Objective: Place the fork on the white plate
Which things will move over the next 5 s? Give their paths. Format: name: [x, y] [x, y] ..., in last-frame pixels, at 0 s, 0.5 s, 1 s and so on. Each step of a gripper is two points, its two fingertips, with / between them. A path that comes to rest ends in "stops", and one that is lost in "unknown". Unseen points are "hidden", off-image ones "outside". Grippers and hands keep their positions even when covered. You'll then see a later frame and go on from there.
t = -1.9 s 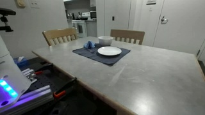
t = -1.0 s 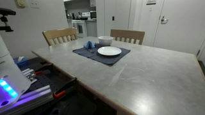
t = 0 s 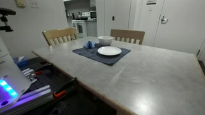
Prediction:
gripper: outside outside [97, 5]/[83, 4] [97, 5]/[83, 5] [94, 6]/[81, 6] [92, 13]/[83, 15] [92, 24]/[85, 26] [91, 26]/[85, 28] [89, 31]/[81, 32] [87, 38]/[78, 40] [87, 40]/[77, 43]

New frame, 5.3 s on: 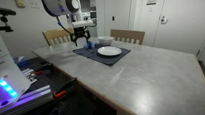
gripper: [87, 43]/[77, 46] [87, 48]/[78, 50] [91, 49]/[82, 51] [91, 49]/[83, 51] [89, 50]/[86, 51] [90, 49]/[85, 51] [92, 48]/[84, 50] [91, 50]/[87, 51] [93, 49]/[89, 51] [92, 49]/[89, 50] [90, 49]/[87, 50]

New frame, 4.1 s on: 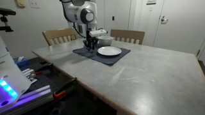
metal fork: [89, 50] [89, 51] [89, 51] [89, 51] [89, 51] [88, 51] [90, 50] [95, 48] [99, 47] [102, 47] [103, 48]
gripper: [93, 49]/[89, 51] [92, 49]/[88, 50] [90, 50]/[87, 50] [89, 50]/[87, 51] [88, 51]/[87, 51] [88, 51]/[87, 51] [88, 49]/[88, 49] [91, 47]/[90, 47] [99, 47]/[98, 47] [102, 45]/[102, 46] [102, 47]/[102, 47]

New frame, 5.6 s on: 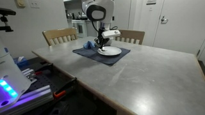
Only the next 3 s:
gripper: [101, 48]/[101, 49] [100, 51]/[100, 51] [101, 51]/[100, 51] [101, 51]/[100, 51] [102, 51]/[100, 52] [106, 50]/[99, 51] [106, 44]/[97, 46]

